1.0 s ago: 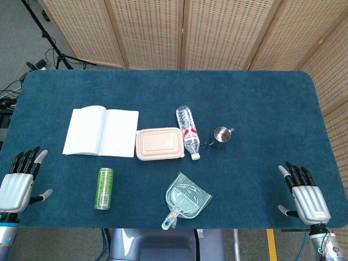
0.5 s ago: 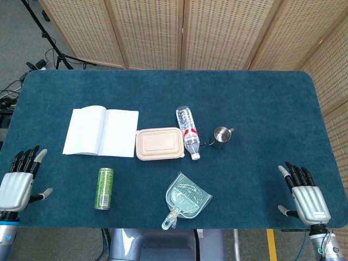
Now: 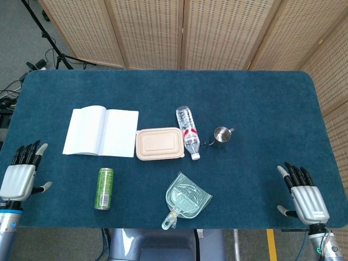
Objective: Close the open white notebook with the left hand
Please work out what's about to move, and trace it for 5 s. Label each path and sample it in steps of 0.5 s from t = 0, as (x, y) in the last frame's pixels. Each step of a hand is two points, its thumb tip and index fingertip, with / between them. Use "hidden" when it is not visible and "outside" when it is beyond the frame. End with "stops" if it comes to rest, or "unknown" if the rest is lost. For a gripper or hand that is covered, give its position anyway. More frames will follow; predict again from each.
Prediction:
white notebook: (102, 132) (102, 132) (102, 132) (102, 132) (102, 132) (102, 132) (102, 131) (106, 127) (118, 127) (120, 129) (120, 129)
left robot hand: (51, 183)/(47, 145) (58, 168)/(57, 132) (74, 161)/(75, 126) (80, 159)/(82, 125) (82, 157)/(85, 124) (83, 156)/(86, 123) (84, 154)/(89, 123) (86, 147)/(91, 118) (94, 144)/(92, 113) (88, 156)/(84, 123) (77, 173)/(73, 137)

